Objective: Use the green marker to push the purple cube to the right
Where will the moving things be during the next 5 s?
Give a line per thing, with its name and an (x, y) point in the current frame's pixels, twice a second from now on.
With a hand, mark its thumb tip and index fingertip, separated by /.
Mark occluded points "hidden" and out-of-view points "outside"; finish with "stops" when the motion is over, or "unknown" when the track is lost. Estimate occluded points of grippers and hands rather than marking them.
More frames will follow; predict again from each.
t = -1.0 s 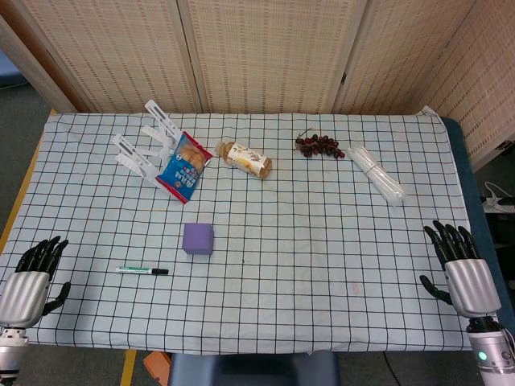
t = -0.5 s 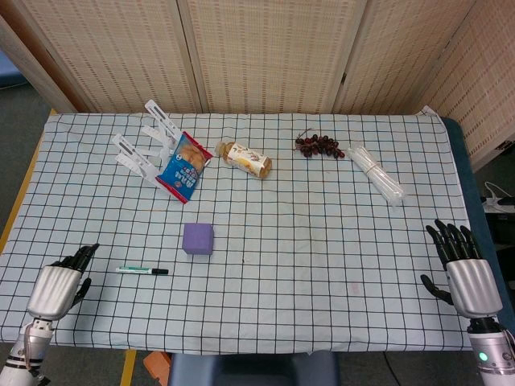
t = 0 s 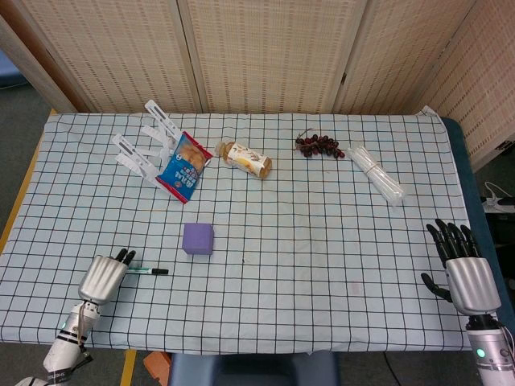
green marker with black cap: (142, 271) (142, 266) (142, 268) (144, 267) (133, 246) (139, 232) (161, 232) (184, 235) (207, 242) (226, 249) (246, 256)
purple cube: (198, 239) (198, 239) (198, 239) (198, 239) (198, 239) (198, 239) (202, 239) (223, 244) (245, 253) (265, 260) (284, 267)
left robot hand: (125, 271)/(134, 252) (137, 268)/(142, 257) (135, 269)/(140, 258) (136, 269)/(141, 257) (124, 248)/(128, 237) (130, 233)/(135, 222) (154, 233)/(160, 222) (177, 236)/(183, 225) (199, 242)/(206, 232) (219, 249)/(226, 239) (239, 255)/(246, 245)
right robot hand: (422, 274)/(427, 225) (422, 275)/(426, 225) (420, 276)/(424, 227) (420, 277)/(423, 228) (422, 275)/(427, 226) (424, 273)/(429, 224) (427, 272)/(433, 222) (430, 271)/(436, 221) (431, 272)/(439, 222) (433, 272)/(442, 222) (435, 273)/(443, 222)

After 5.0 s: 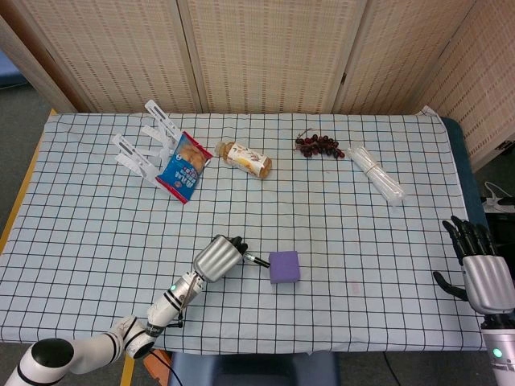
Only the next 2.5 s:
green marker with black cap: (246, 256) (267, 265) (246, 260) (166, 260) (147, 253) (146, 252)
purple cube: (284, 267) (303, 272) stops
left robot hand: (239, 255)/(246, 245) (261, 265)/(268, 254) (240, 260)/(248, 250) (158, 262)/(163, 250) (136, 265)/(146, 244) (113, 274)/(113, 236)
right robot hand: (435, 273)/(443, 222) (436, 273)/(446, 222) (438, 273)/(447, 222) (430, 275)/(437, 224) (427, 276)/(433, 225) (428, 278)/(434, 227)

